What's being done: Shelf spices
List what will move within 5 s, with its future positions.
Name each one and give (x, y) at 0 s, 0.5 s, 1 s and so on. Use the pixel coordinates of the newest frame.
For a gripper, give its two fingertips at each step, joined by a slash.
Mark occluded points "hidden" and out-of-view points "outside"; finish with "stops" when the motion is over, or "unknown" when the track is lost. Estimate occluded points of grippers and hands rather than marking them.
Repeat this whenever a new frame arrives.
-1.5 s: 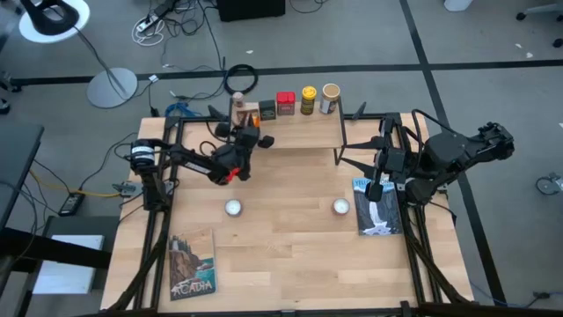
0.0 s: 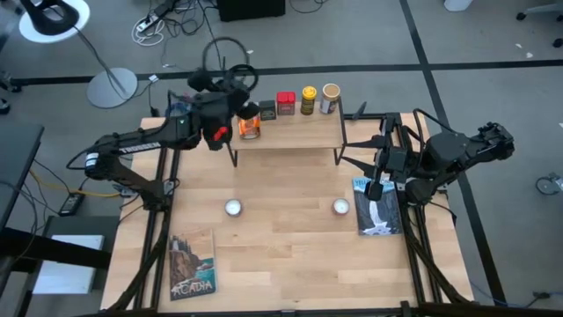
robot's left gripper: (231, 70)/(231, 70) (246, 106)/(246, 106) (246, 133)/(246, 133) (246, 143)/(246, 143) (260, 147)/(260, 147) (202, 134)/(202, 134) (185, 138)/(185, 138) (187, 141)/(187, 141) (211, 159)/(211, 159) (209, 167)/(209, 167) (216, 176)/(216, 176)
robot's right gripper: (340, 156)/(342, 145) (338, 156)/(340, 145) (334, 148)/(334, 147) (329, 152)/(329, 151) (317, 164)/(317, 164) (341, 148)/(341, 148) (377, 140)/(377, 140) (380, 146)/(380, 146) (364, 165)/(364, 165) (366, 170)/(366, 170) (366, 184)/(366, 184)

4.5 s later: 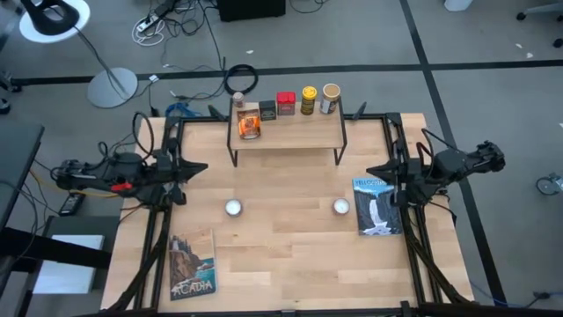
robot's left gripper: (209, 167)/(209, 167) (216, 176)/(216, 176) (222, 187)/(222, 187) (226, 190)/(226, 190) (226, 184)/(226, 184) (226, 173)/(226, 173) (224, 167)/(224, 167) stops
robot's right gripper: (366, 170)/(366, 170) (366, 184)/(366, 184) (359, 192)/(359, 192) (353, 193)/(353, 193) (352, 181)/(352, 181) (349, 172)/(349, 172) stops

